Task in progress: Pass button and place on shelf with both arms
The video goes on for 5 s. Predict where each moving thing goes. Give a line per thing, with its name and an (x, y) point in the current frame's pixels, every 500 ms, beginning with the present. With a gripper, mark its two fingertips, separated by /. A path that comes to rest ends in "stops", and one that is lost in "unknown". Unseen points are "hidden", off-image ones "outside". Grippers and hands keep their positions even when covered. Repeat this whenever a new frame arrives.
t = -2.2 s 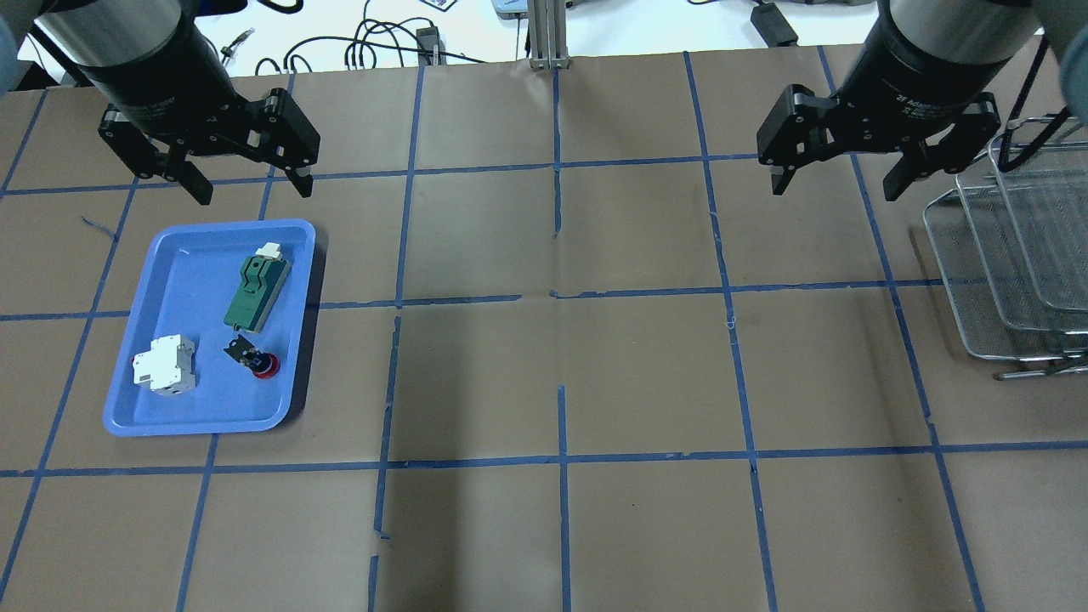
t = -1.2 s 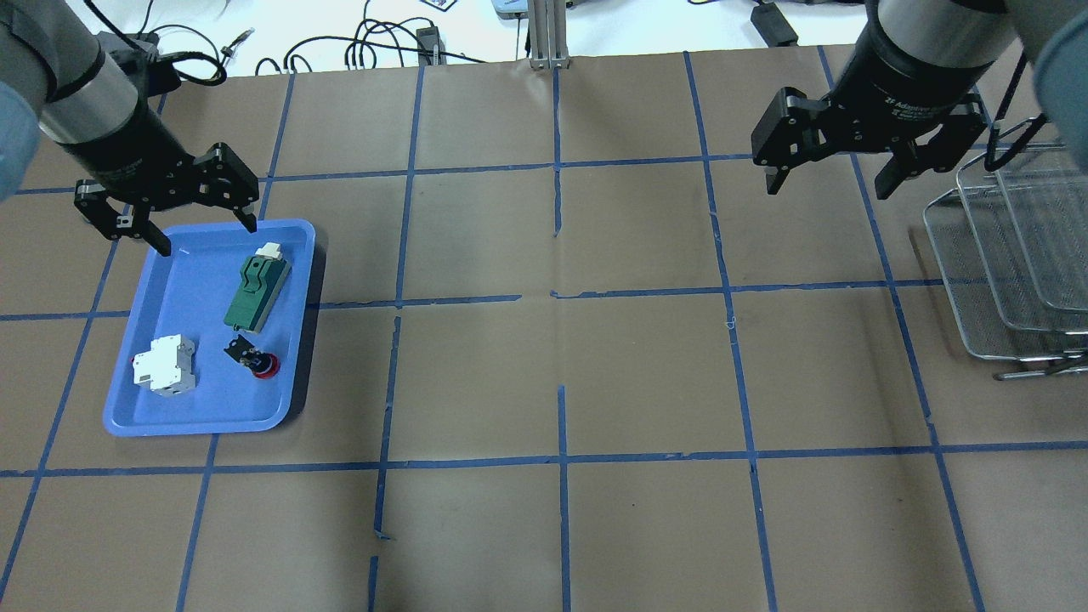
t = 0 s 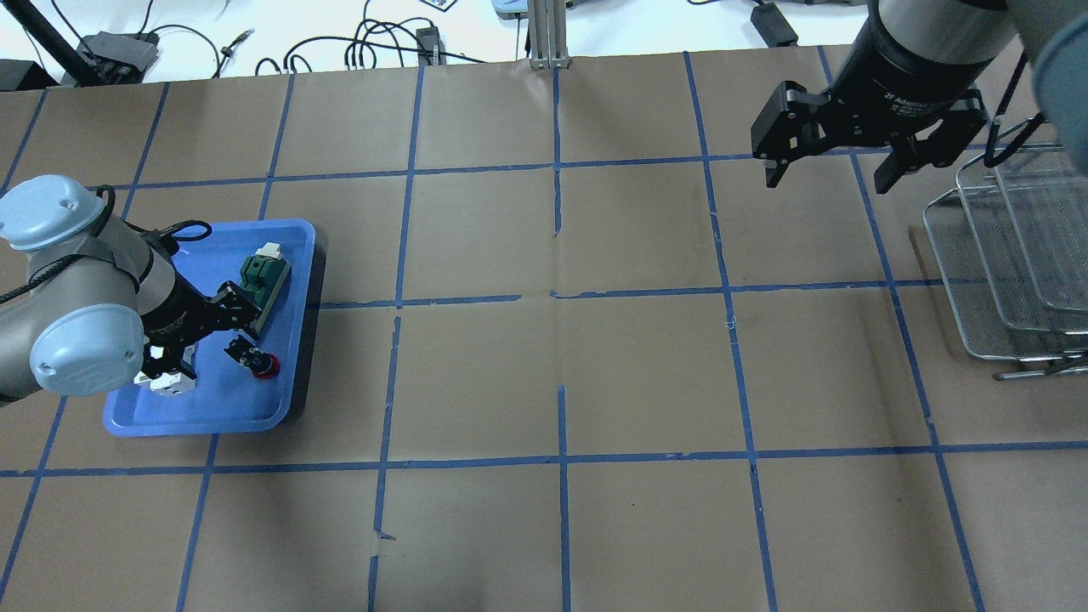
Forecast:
red push button: (252, 355) (252, 355) (252, 354) (257, 337) (311, 303) (433, 264) (548, 222) (589, 201) (615, 203) (629, 220) (630, 211)
robot's left gripper: (197, 372)/(254, 337) (210, 375)/(261, 342) (238, 365)/(262, 348) (235, 346)/(255, 332) (281, 303)/(300, 287) (432, 272)/(450, 254) (537, 230)/(548, 206) (582, 200)/(583, 175) (617, 227)/(617, 205) (624, 233)/(624, 211) (625, 221)/(624, 199)
robot's right gripper: (776, 179)/(876, 186) (776, 180)/(876, 187) (776, 180)/(876, 186) (804, 174)/(904, 178) (899, 165)/(997, 164) (837, 161)/(917, 178) (772, 155)/(830, 203) (740, 131)/(775, 201) (701, 126)/(727, 203) (671, 153)/(697, 227) (664, 171)/(690, 245)

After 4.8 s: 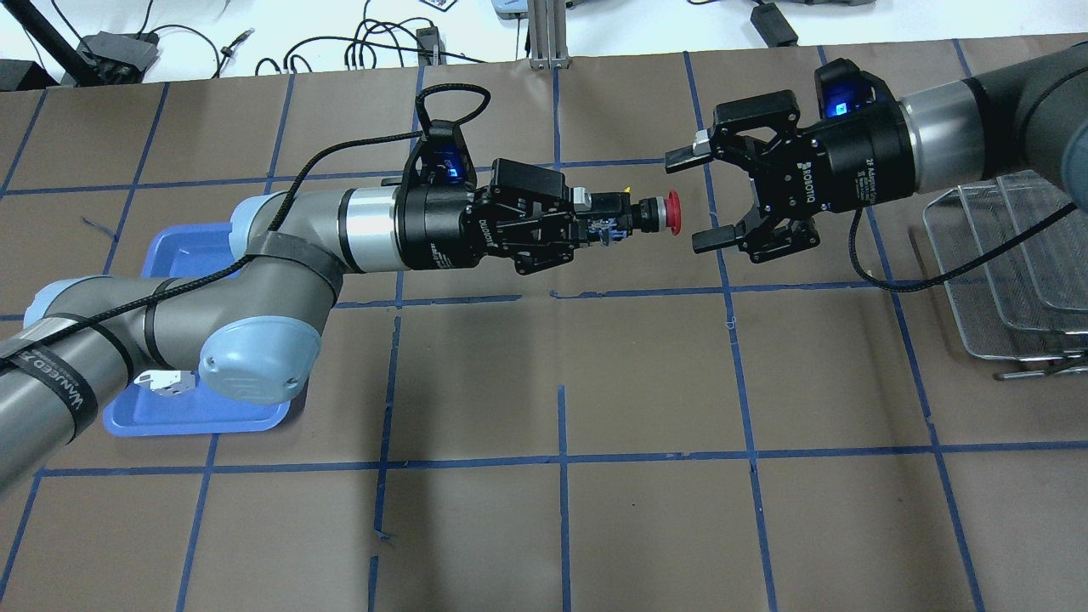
red push button: (631, 214) (629, 203) (630, 202) (630, 202) (634, 202) (641, 202) (648, 202) (744, 194) (889, 182) (1017, 174) (1040, 191)
robot's left gripper: (625, 228)/(625, 206) (624, 214)/(622, 192) (625, 213)/(623, 191) (625, 214)/(624, 192) (625, 214)/(623, 192) (624, 214)/(622, 186) (610, 213)/(603, 147) (523, 167)/(536, 99) (391, 196)/(440, 155) (245, 190)/(326, 165) (247, 194)/(337, 180)
robot's right gripper: (667, 166)/(693, 240) (661, 173)/(688, 247) (659, 165)/(685, 238) (638, 167)/(665, 239) (635, 180)/(656, 234) (637, 197)/(651, 230) (640, 196)/(652, 226) (711, 182)/(728, 208) (877, 183)/(908, 191) (1012, 172)/(1049, 172) (1077, 188)/outside

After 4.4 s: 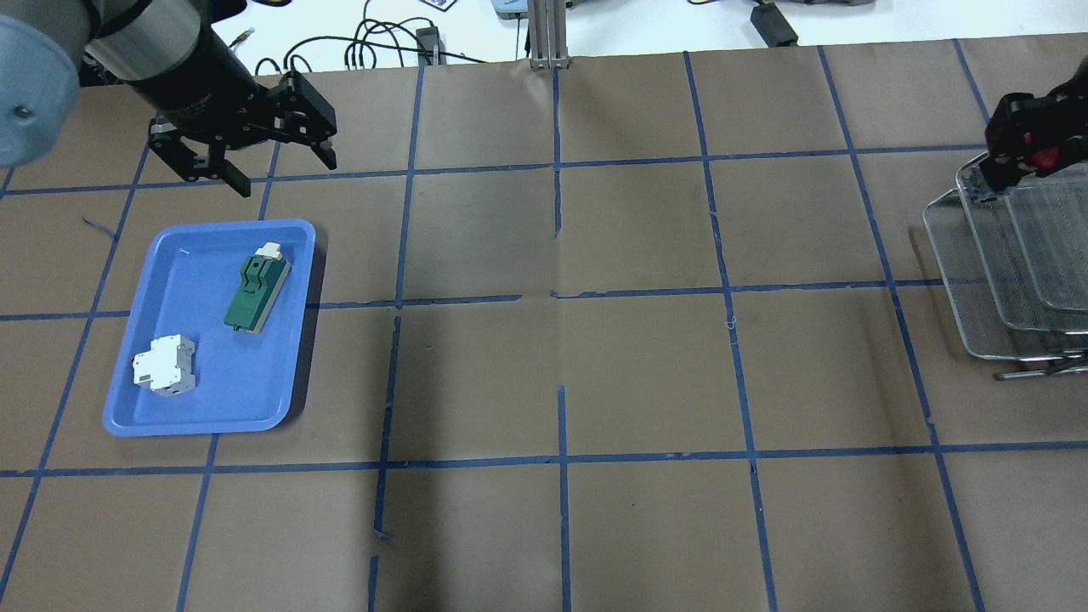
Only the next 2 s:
red push button: (1013, 172) (1036, 188) (1060, 204) (1073, 213) (1076, 214)
robot's left gripper: (257, 191)/(334, 166) (248, 193)/(336, 177) (238, 197)/(328, 187) (227, 195)/(316, 186) (228, 194)/(317, 185)
robot's right gripper: (995, 173)/(1033, 175) (1073, 185)/outside outside (1082, 191)/outside (1046, 139)/outside

